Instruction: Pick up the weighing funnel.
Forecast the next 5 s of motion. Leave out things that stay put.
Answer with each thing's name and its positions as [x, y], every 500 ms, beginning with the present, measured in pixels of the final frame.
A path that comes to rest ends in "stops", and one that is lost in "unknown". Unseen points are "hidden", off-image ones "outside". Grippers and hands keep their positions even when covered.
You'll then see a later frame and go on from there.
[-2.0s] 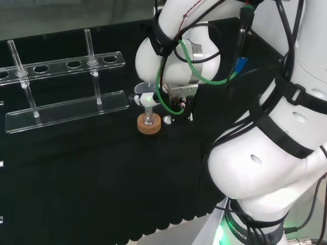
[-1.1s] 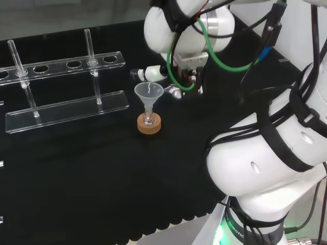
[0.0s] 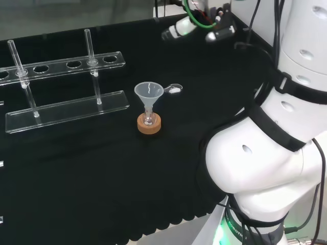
robot's hand: [169, 16] [185, 39] [180, 52] [175, 59] [171, 65] [169, 74] [168, 79] [167, 79] [168, 80] [172, 85] [172, 87]

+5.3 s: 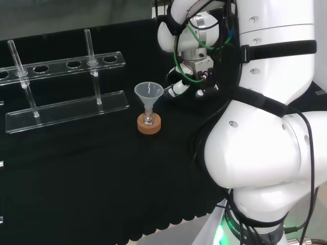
small glass weighing funnel: [172, 89] [172, 89] [172, 89] [172, 89] [172, 89] [172, 88] [172, 88] [172, 88] [172, 86] [171, 84] [171, 82]
robot's hand: [172, 87] [174, 88] [173, 87] [175, 87] [174, 88] [175, 88] [174, 89] [174, 89] [176, 87] [178, 86] [179, 79]

